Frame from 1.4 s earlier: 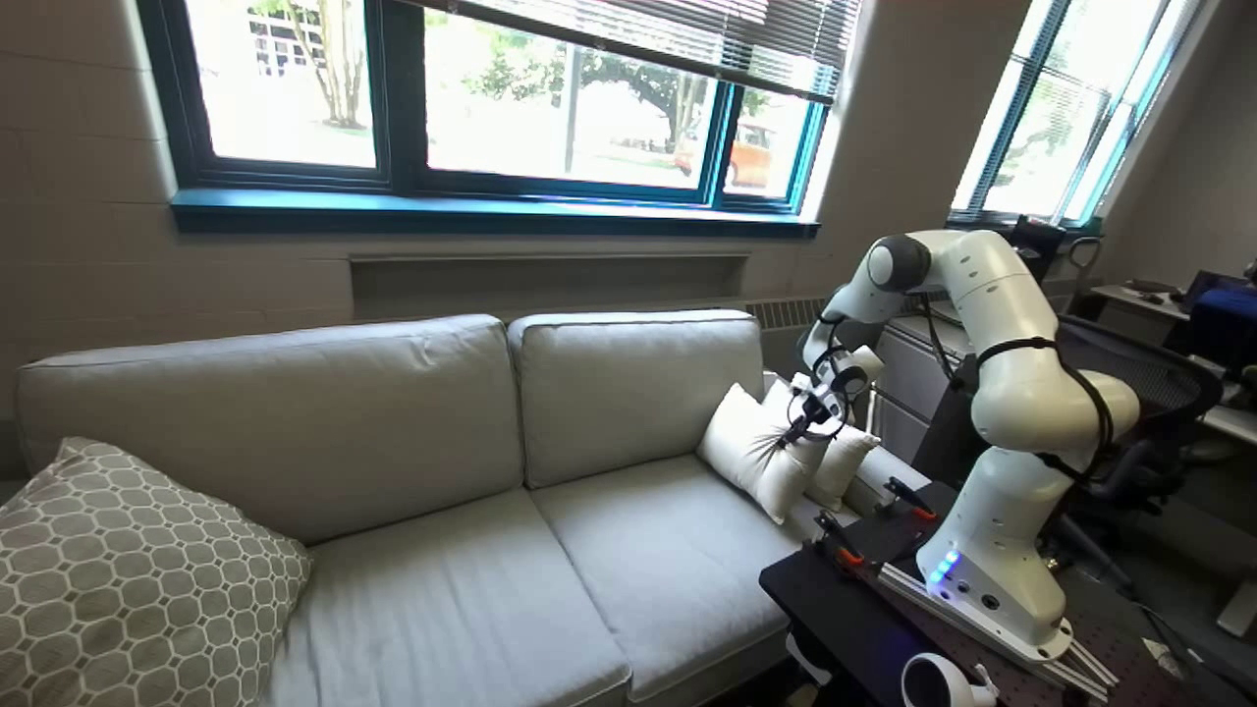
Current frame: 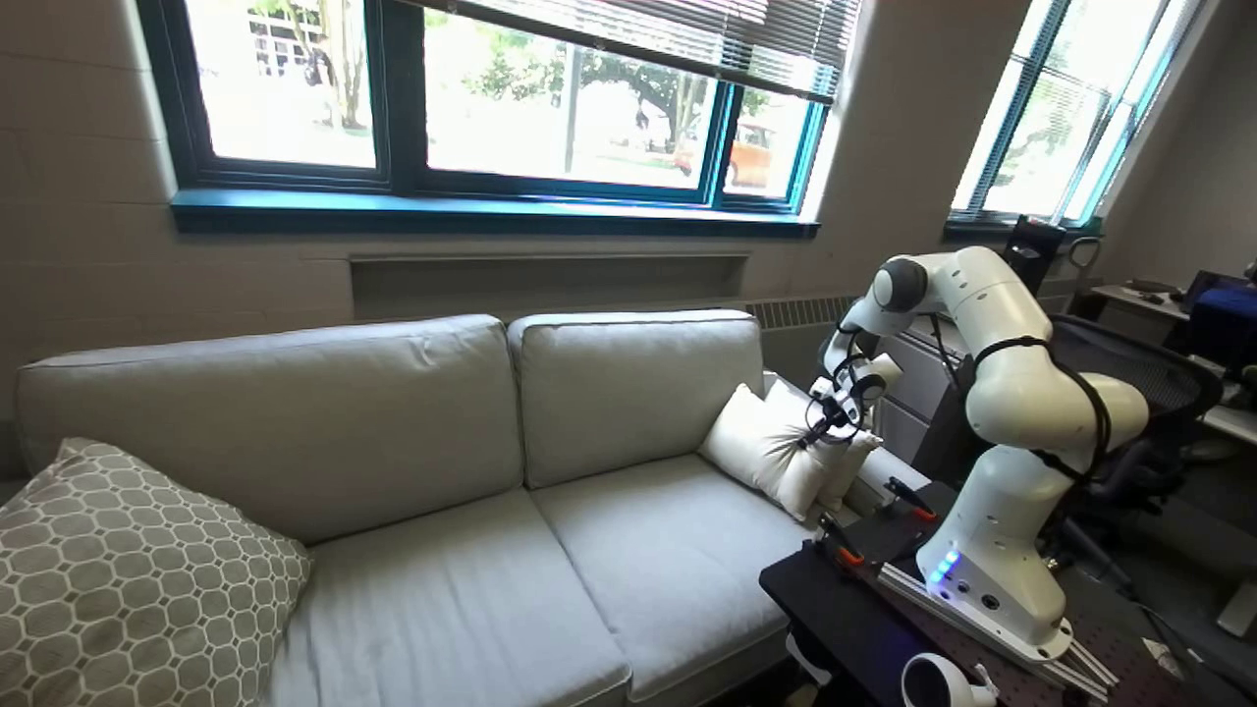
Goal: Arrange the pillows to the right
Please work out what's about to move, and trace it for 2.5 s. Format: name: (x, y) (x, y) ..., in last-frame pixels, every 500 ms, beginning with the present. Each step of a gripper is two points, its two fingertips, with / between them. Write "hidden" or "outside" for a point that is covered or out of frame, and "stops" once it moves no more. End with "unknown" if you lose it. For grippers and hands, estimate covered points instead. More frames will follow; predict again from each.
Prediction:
gripper: (802, 447)/(802, 447) (805, 448)/(805, 447) (808, 446)/(810, 443) (825, 436)/(834, 429) (835, 425)/(846, 417) (825, 412)/(835, 403)

